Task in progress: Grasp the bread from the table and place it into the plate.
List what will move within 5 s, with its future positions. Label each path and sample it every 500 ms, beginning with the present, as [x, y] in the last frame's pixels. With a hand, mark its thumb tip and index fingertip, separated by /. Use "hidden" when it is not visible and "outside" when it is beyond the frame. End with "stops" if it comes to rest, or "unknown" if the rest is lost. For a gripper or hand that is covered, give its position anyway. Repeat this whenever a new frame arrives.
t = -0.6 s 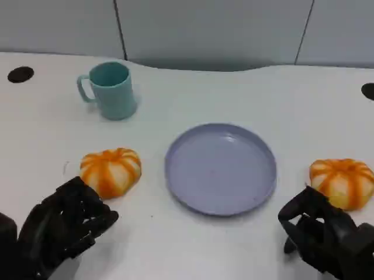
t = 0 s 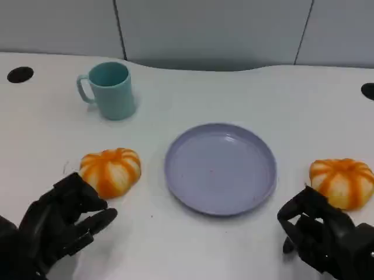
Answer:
orange striped bread bun: [110, 173] [110, 173] [110, 173] [111, 173] [112, 173] [113, 164] [115, 149] [116, 134] [165, 118] [230, 135] [218, 148]
left robot hand: [115, 212]/[106, 205] [112, 211]/[113, 185] [110, 209]/[121, 164] [111, 206]/[125, 151] [119, 201]/[122, 149] [124, 190]/[120, 142] [127, 175]/[118, 130] [131, 160]/[115, 119] [174, 150]/[164, 103] [219, 162]/[235, 121] [210, 172]/[227, 137]
right robot hand: [279, 219]/[280, 216] [278, 219]/[279, 215] [276, 219]/[277, 215] [275, 221]/[277, 217] [276, 225]/[277, 221] [277, 228]/[278, 224] [277, 229]/[278, 225] [277, 230]/[279, 226] [276, 228]/[277, 224] [272, 230]/[273, 226] [266, 231]/[268, 226]

